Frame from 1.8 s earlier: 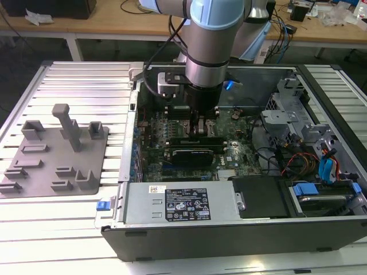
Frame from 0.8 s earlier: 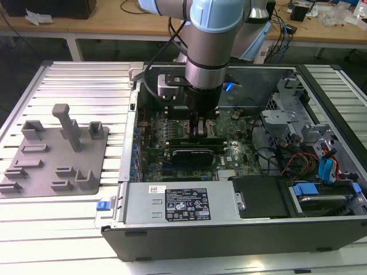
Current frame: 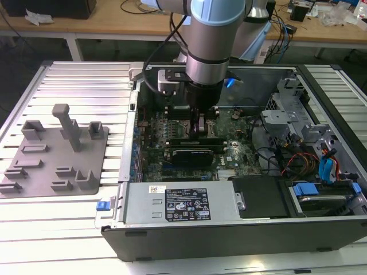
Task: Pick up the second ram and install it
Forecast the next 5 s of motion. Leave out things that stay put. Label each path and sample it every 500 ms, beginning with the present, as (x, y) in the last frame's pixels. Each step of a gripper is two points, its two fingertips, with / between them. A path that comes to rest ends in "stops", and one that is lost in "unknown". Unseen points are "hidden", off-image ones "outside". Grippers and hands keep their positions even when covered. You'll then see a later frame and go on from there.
gripper: (191, 144)/(192, 146) (192, 140)/(192, 142) (197, 139)/(197, 142) (198, 140)/(198, 141) (199, 140)/(199, 140) (198, 140)/(198, 140) (198, 140)/(198, 140) (198, 140)/(198, 140) (200, 140)/(200, 140) (203, 140)/(203, 140) (208, 140)/(208, 140)

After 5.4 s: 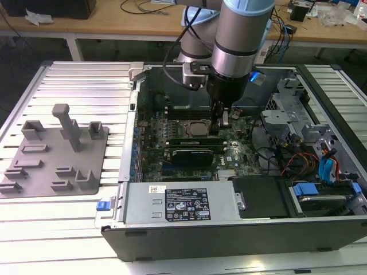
gripper: (213, 140)/(213, 140) (218, 140)/(218, 140) (219, 142)/(219, 142) (219, 144)/(219, 144) (218, 144)/(218, 144) (218, 145)/(218, 145) (219, 143)/(219, 143) (217, 143)/(217, 143) (211, 143)/(211, 143) (202, 143)/(202, 143) (196, 144)/(196, 144)

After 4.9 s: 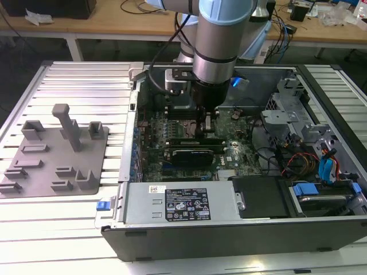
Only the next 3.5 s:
gripper: (196, 144)/(196, 144) (191, 144)/(191, 144) (187, 144)/(187, 144) (187, 144)/(187, 144) (186, 144)/(186, 144) (185, 145)/(185, 145) (185, 145)/(185, 145) (185, 142)/(185, 142)

